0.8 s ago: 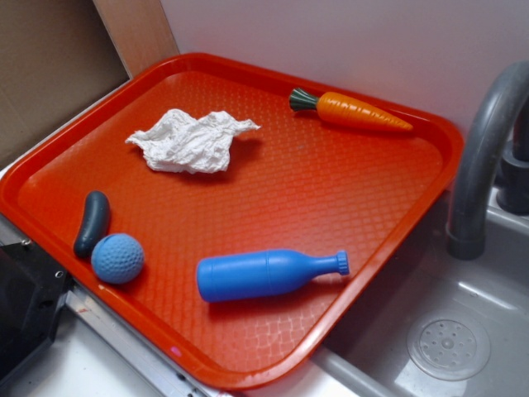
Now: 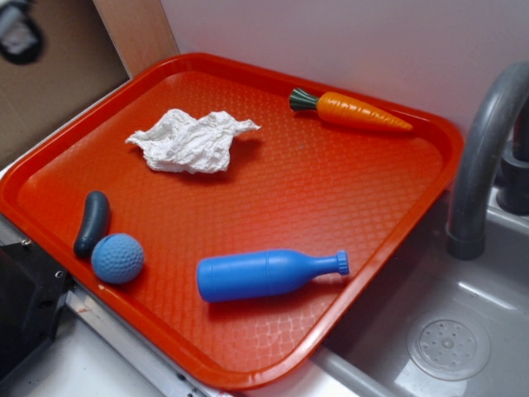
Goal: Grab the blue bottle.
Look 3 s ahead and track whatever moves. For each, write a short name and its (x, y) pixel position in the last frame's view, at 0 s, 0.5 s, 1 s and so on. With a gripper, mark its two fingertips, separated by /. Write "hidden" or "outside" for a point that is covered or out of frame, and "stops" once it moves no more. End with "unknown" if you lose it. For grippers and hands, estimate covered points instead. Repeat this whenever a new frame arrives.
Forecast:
blue bottle: (266, 274) (266, 274) (266, 274) (266, 274) (266, 274) (268, 274) (260, 265)
robot's right gripper: (56, 6)/(81, 40) (209, 86)/(218, 134) (254, 136)/(254, 189) (276, 187)/(265, 245) (277, 222)/(260, 280) (289, 257)/(271, 312) (271, 234)/(262, 283)

